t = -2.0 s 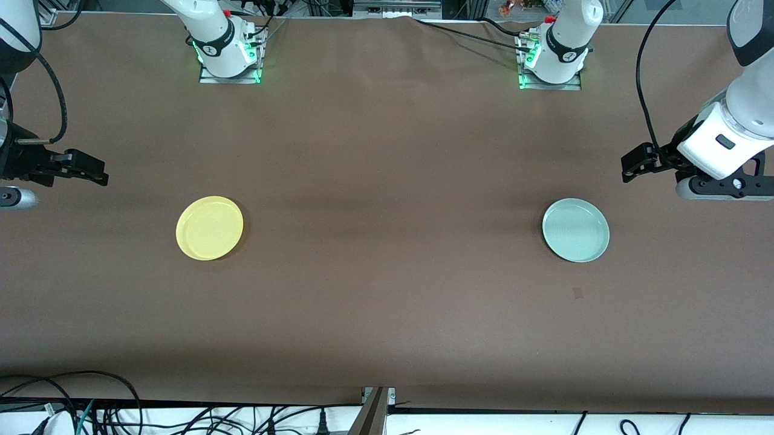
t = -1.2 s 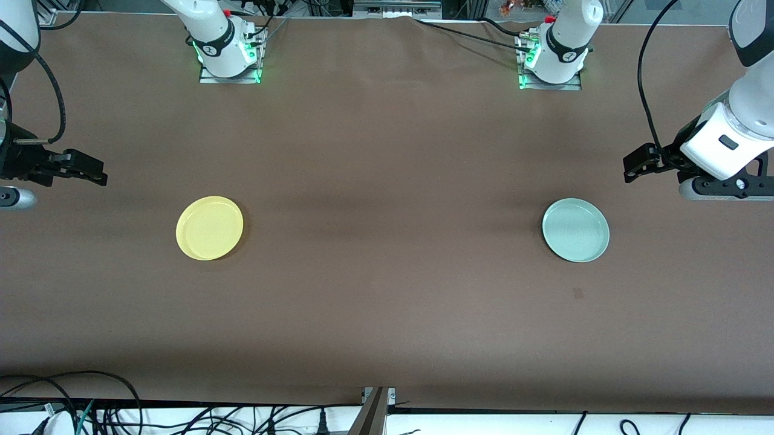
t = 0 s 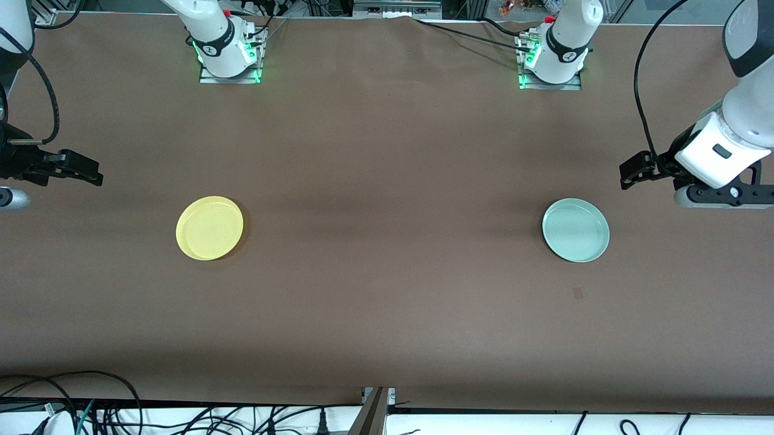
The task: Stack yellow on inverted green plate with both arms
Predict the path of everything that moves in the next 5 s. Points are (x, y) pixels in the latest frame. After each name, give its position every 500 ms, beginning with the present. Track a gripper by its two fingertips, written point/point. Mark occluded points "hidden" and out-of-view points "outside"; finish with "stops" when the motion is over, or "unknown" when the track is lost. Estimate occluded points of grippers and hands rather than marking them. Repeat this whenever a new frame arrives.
robot's left gripper: (624, 184)/(672, 185) (623, 179)/(671, 180) (620, 179)/(667, 180) (608, 190)/(652, 191) (592, 214)/(632, 215) (586, 223)/(622, 222) (586, 234)/(620, 232) (589, 238)/(622, 236) (591, 235)/(623, 234) (593, 229)/(617, 228) (602, 228)/(605, 229)

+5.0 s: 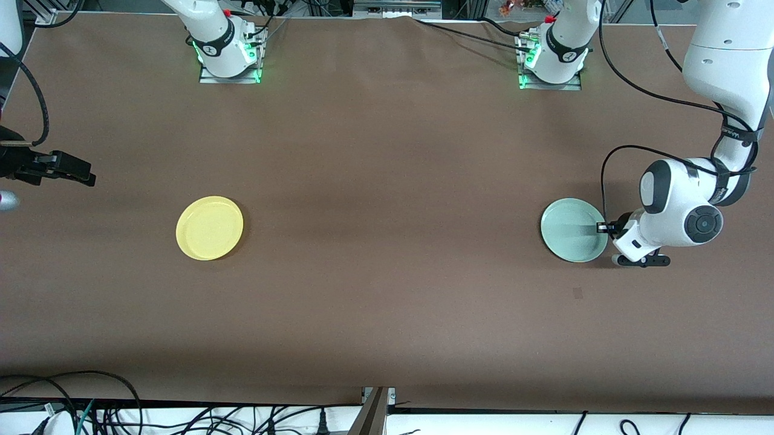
pale green plate: (574, 230) (567, 229) (555, 225) (538, 217) (501, 209) (466, 208) (427, 208) (403, 200) (391, 207) (368, 205) (366, 207)
robot's left gripper: (602, 228)/(605, 229) (604, 229)/(605, 229) (592, 221)/(593, 221) (575, 208)/(577, 208) (531, 191)/(533, 191) (488, 191)/(489, 191) (443, 190)/(444, 189) (413, 179)/(414, 179) (401, 185)/(402, 184) (380, 185)/(380, 185) (375, 188)/(375, 187)
robot's right gripper: (42, 180)/(91, 181) (53, 186)/(100, 187) (60, 190)/(106, 191) (64, 193)/(109, 194) (62, 193)/(108, 195) (86, 212)/(127, 213) (110, 228)/(148, 229) (127, 231)/(161, 233) (145, 230)/(176, 233) (158, 227)/(186, 231) (159, 228)/(188, 232)

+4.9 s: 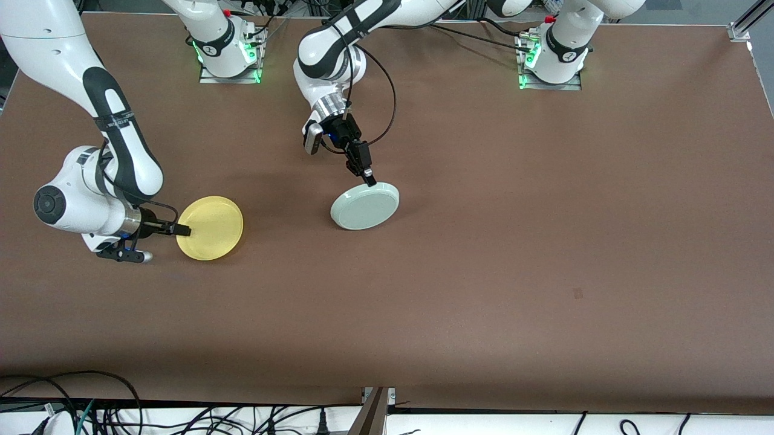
yellow plate: (209, 228) (209, 228) (209, 228) (211, 237) (214, 243) (218, 245) (222, 246) (229, 242) (246, 233) (278, 220) (316, 212)
robot's left gripper: (374, 187)/(375, 187) (381, 191)/(382, 191) (383, 193)/(383, 192) (383, 192)/(383, 192) (375, 187)/(379, 180) (365, 175)/(378, 161) (356, 165)/(378, 154) (342, 163)/(369, 152) (338, 176)/(368, 162) (371, 203)/(406, 191) (433, 209)/(474, 202)
robot's right gripper: (159, 228)/(187, 232) (165, 228)/(191, 232) (177, 230)/(184, 231) (181, 232)/(182, 232) (180, 240)/(181, 240) (186, 243)/(187, 243) (187, 245)/(188, 245) (193, 246)/(194, 245) (212, 235)/(213, 235) (239, 227)/(240, 227) (299, 218)/(300, 218)

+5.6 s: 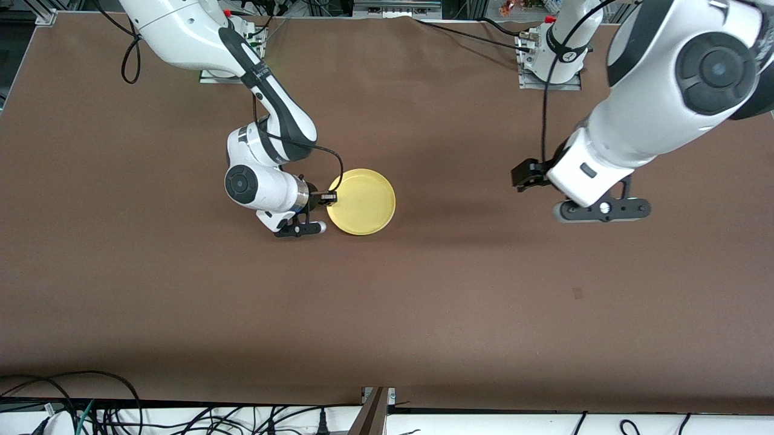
robot's left gripper: (521, 186)/(569, 185) (592, 173)/(643, 176) (636, 161)/(684, 161) (634, 158)/(682, 158) (639, 162)/(688, 161) (636, 168)/(684, 168) (635, 170)/(682, 169) (640, 176)/(687, 174) stops
robot's right gripper: (328, 203)/(329, 203) (329, 201)/(330, 201) (330, 198)/(331, 197) (330, 197)/(331, 197) (332, 196)/(333, 196) (330, 192)/(331, 192) (330, 192)/(331, 192) (330, 193)/(331, 193) (322, 197)/(339, 195) (272, 211)/(304, 207) (208, 228)/(247, 224)

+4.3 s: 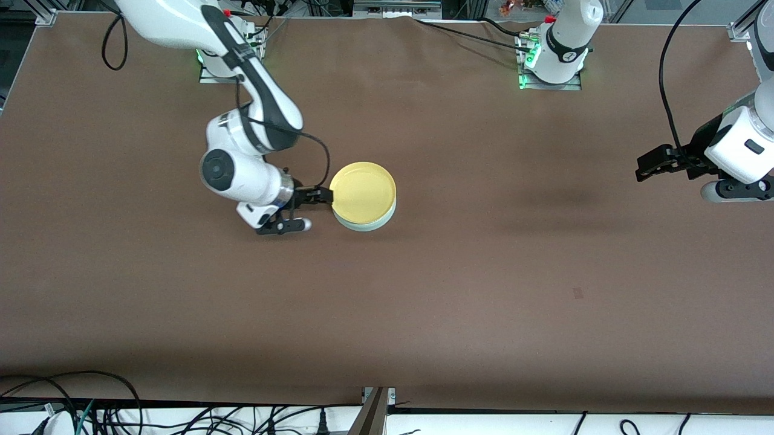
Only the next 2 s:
robot's right gripper: (300, 205)/(329, 201) (231, 223)/(267, 219) (165, 217)/(207, 214) (103, 194)/(152, 191) (47, 152)/(101, 152)

